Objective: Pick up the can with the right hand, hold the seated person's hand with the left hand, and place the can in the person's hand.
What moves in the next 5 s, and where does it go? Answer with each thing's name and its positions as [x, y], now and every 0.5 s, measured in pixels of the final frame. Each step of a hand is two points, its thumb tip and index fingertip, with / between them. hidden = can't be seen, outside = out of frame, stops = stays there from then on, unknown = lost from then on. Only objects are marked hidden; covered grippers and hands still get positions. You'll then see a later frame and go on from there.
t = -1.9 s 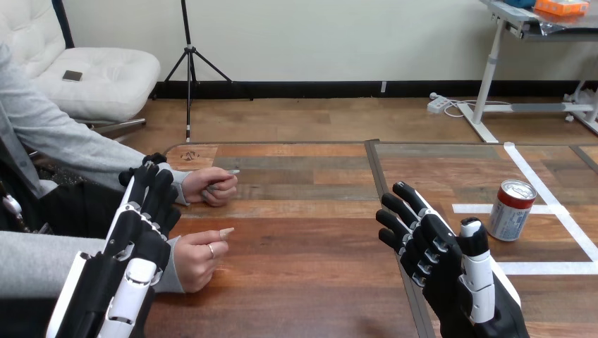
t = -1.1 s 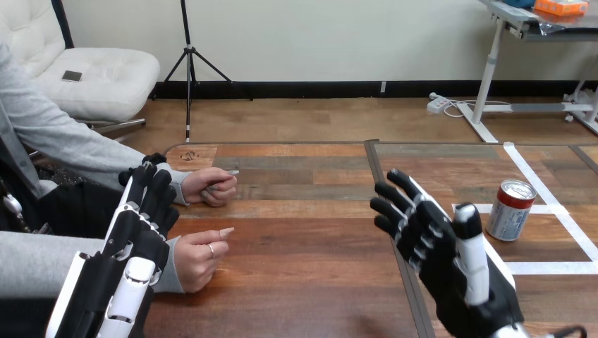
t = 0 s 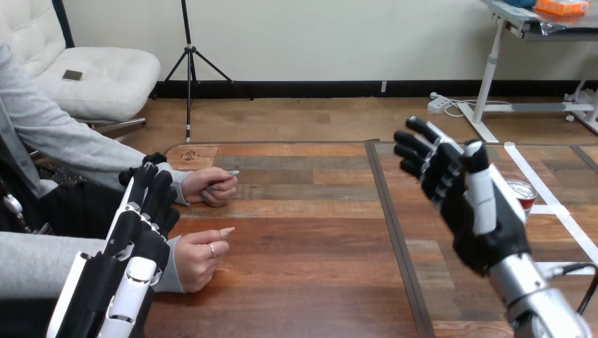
right robot hand: [474, 143]/[408, 120] [498, 116]/[433, 93] [505, 94]/[449, 73] [510, 85]/[462, 67] [517, 85]/[481, 75] [533, 88]/[506, 87] [550, 92]/[529, 98] [558, 96]/[539, 108] [550, 105]/[544, 118] [532, 117]/[547, 128] [516, 131]/[545, 137]

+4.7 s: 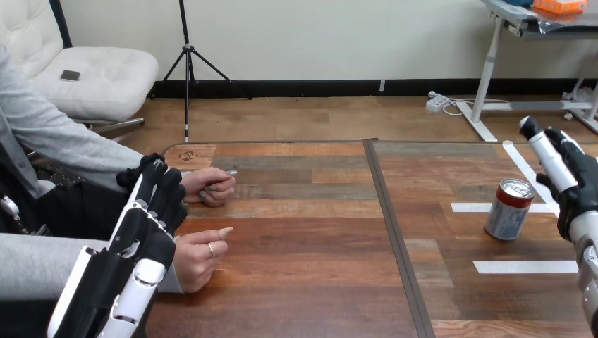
silver and red drink can: [511, 210] [511, 210] [511, 210] [511, 210] [511, 210] [508, 211] [503, 215] [499, 221] stops
left robot hand: [163, 235]/[159, 161] [166, 237]/[160, 161] [168, 238]/[162, 161] [170, 239]/[164, 161] [172, 239]/[167, 161] [172, 239]/[172, 162] [170, 238]/[177, 162] [167, 236]/[181, 163] [165, 236]/[183, 164] stops
right robot hand: [525, 121]/[548, 132] [510, 137]/[543, 141] [495, 153]/[538, 150] [480, 169]/[533, 158] [471, 188]/[526, 164] [470, 204]/[517, 174] [471, 211]/[509, 182] [473, 213]/[503, 189] stops

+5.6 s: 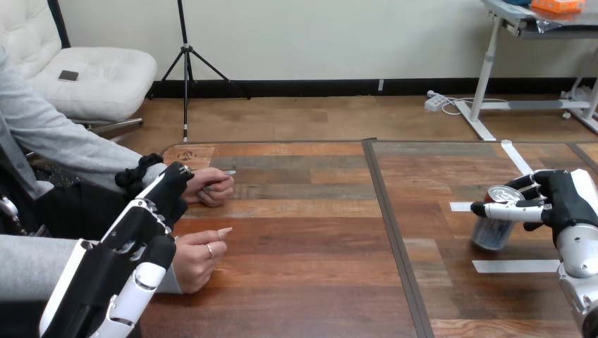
silver and red drink can: [497, 218] [489, 209] [477, 198] [464, 187] [458, 183] [456, 184] [452, 185] stops
left robot hand: [165, 238]/[188, 168] [167, 239]/[191, 172] [171, 237]/[190, 172] [189, 239]/[184, 166] [206, 244]/[173, 141] [203, 237]/[158, 104] [190, 226]/[179, 114] [184, 242]/[188, 141] [182, 264]/[195, 171] [176, 278]/[193, 183] [169, 287]/[188, 191]
right robot hand: [471, 207]/[503, 186] [464, 200]/[494, 176] [454, 192]/[482, 165] [441, 183]/[466, 153] [435, 178]/[459, 149] [433, 179]/[457, 150] [429, 180]/[452, 151] stops

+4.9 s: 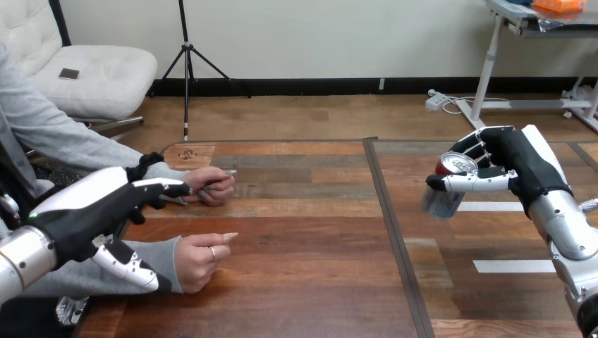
left robot hand: [170, 287]/[190, 190] [165, 290]/[179, 195] [159, 294]/[173, 202] [152, 298]/[166, 210] [147, 301]/[163, 218] [150, 302]/[170, 226] [157, 301]/[179, 231] [161, 297]/[182, 232] [163, 295]/[182, 233] [159, 294]/[176, 234] [155, 293]/[172, 235]
human hand (nearer, with ring) on the left: [235, 234]/[230, 252] [239, 236]/[233, 253] [241, 237]/[233, 254] [242, 238]/[234, 254] [244, 239]/[235, 255] [248, 242]/[238, 257] [252, 244]/[241, 259] [255, 248]/[243, 260] stops

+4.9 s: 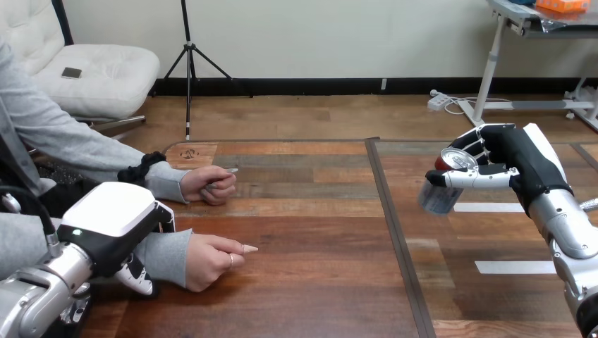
left robot hand: [156, 293]/[172, 235] [152, 292]/[170, 234] [153, 290]/[172, 233] [155, 291]/[171, 233] [156, 290]/[172, 233] [160, 290]/[175, 234] [165, 289]/[177, 235] [171, 289]/[178, 235] [174, 289]/[178, 235] [177, 289]/[178, 235] [179, 285]/[179, 230]

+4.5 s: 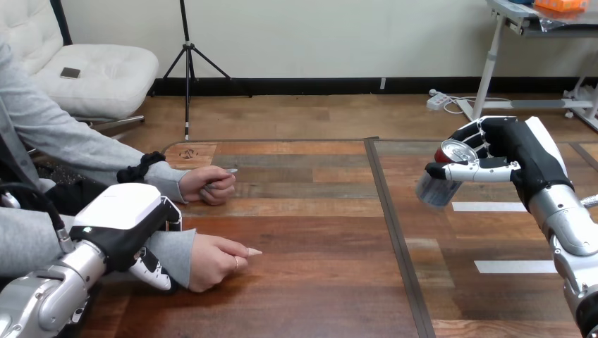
silver and red drink can: [446, 174] [441, 175] [437, 176] [425, 166] [409, 162] [388, 168] [366, 170] [348, 174] [329, 176] [312, 175] [299, 175]
left robot hand: [177, 289]/[178, 235] [179, 285]/[179, 230] [182, 281]/[180, 225] [185, 263]/[181, 206] [191, 247]/[185, 191] [197, 242]/[192, 185] [205, 241]/[198, 183] [212, 242]/[205, 184] [219, 241]/[211, 184] [225, 241]/[216, 184] [230, 240]/[219, 184]
right robot hand: [425, 168]/[447, 140] [421, 169]/[442, 141] [418, 170]/[438, 141] [405, 163]/[427, 132] [390, 160]/[410, 127] [370, 166]/[389, 134] [349, 167]/[368, 135] [331, 172]/[349, 139] [311, 176]/[329, 139] [294, 178]/[311, 139] [279, 180]/[295, 140]
human hand (nearer, with ring) on the left: [260, 253]/[247, 264] [262, 246]/[252, 261] [264, 240]/[258, 259] [264, 215]/[279, 242] [269, 191]/[291, 231] [276, 182]/[301, 229] [280, 180]/[306, 229] [285, 178]/[312, 225] [289, 175]/[318, 221] [287, 171]/[320, 214] [283, 169]/[319, 205]

